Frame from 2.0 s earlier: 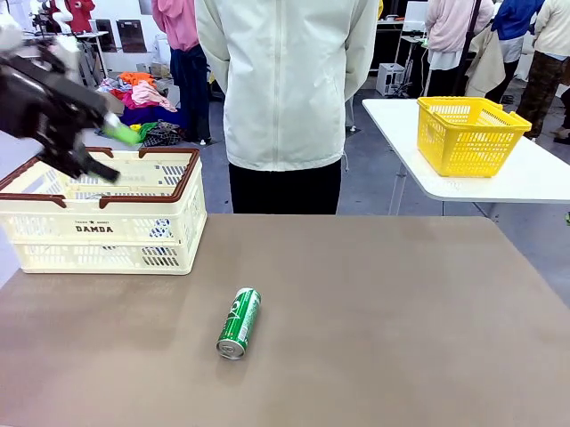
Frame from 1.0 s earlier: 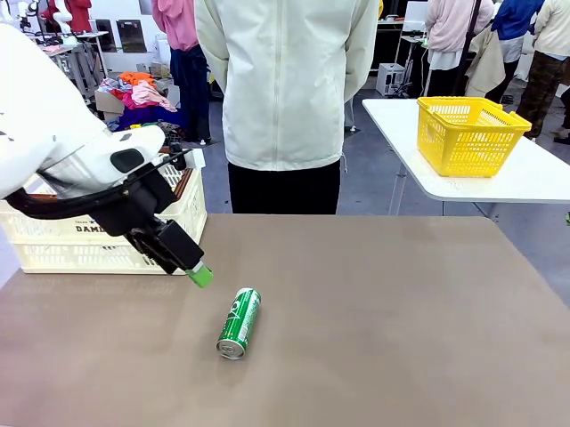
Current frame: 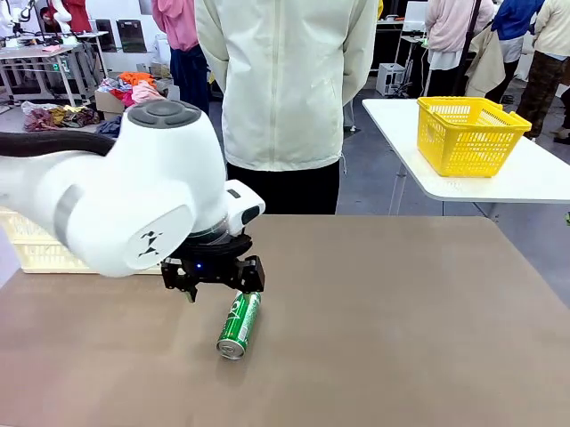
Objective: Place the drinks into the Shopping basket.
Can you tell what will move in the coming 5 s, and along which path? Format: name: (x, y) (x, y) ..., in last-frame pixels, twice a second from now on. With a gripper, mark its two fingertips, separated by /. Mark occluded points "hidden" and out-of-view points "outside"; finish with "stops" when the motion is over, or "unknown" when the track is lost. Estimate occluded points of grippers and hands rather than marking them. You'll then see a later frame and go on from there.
green soda can: (239, 323) (239, 323) (239, 323) (240, 323) (241, 323) (242, 320) (242, 282) (229, 240) (213, 214) (167, 172) (147, 175)
robot's left gripper: (250, 300)/(196, 297) (269, 318)/(219, 311) (269, 339)/(222, 326) (273, 333)/(228, 323) (265, 327)/(234, 321) (263, 328)/(234, 322) (266, 276)/(233, 273) (245, 217)/(208, 216) (242, 225)/(206, 225) (183, 173)/(151, 180) (164, 182)/(136, 187)

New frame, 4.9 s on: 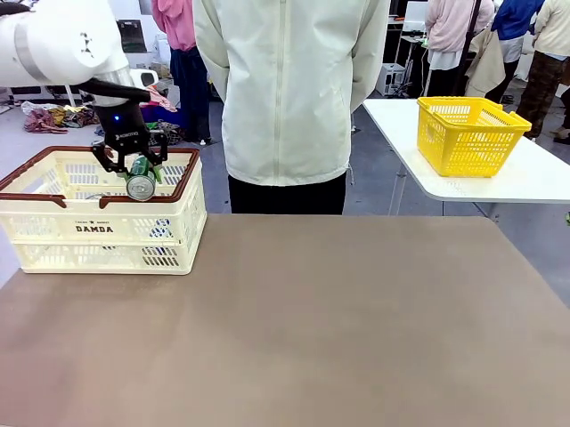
green soda can: (144, 175) (159, 173) (159, 176) (159, 182) (154, 199) (153, 214) (134, 239) (105, 252) stops
robot's left gripper: (162, 180)/(133, 186) (176, 180)/(148, 184) (174, 182)/(147, 186) (177, 187)/(150, 190) (168, 203)/(142, 204) (171, 214)/(147, 215) (178, 207)/(140, 208) (179, 199)/(141, 201) (166, 176)/(129, 188) (87, 134)/(62, 166) (30, 160)/(31, 203)

